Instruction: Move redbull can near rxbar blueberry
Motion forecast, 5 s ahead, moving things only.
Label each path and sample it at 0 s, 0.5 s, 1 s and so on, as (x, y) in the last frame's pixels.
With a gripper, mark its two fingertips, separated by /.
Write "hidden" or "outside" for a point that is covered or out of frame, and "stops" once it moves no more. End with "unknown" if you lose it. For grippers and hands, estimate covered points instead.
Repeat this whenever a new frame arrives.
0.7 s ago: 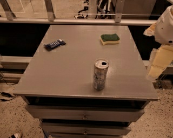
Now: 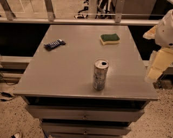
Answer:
silver Red Bull can: (100, 74) (100, 74) (100, 74) (100, 74) (100, 75) (102, 73) (105, 63) (100, 61) (91, 55) (80, 45) (72, 39)
robot gripper: (148, 81)/(144, 36) (129, 84)/(130, 44) (111, 88)/(117, 53) (93, 90)/(102, 56) (85, 87)/(93, 62) (87, 81)/(94, 61) (91, 68)/(97, 53) (88, 66)/(93, 52) (80, 58)/(85, 46) (70, 47)/(75, 37) (62, 39)/(67, 31)

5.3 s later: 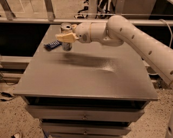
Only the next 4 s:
silver Red Bull can: (67, 37) (64, 37) (62, 38) (63, 38) (63, 37) (63, 37) stops
robot gripper: (57, 36)/(62, 29) (54, 37)/(59, 29) (53, 37)/(59, 30) (54, 36)/(59, 30) (54, 36)/(60, 29) (54, 37)/(60, 29) (57, 40)/(65, 28) (62, 42)/(73, 26) (67, 44)/(80, 24)

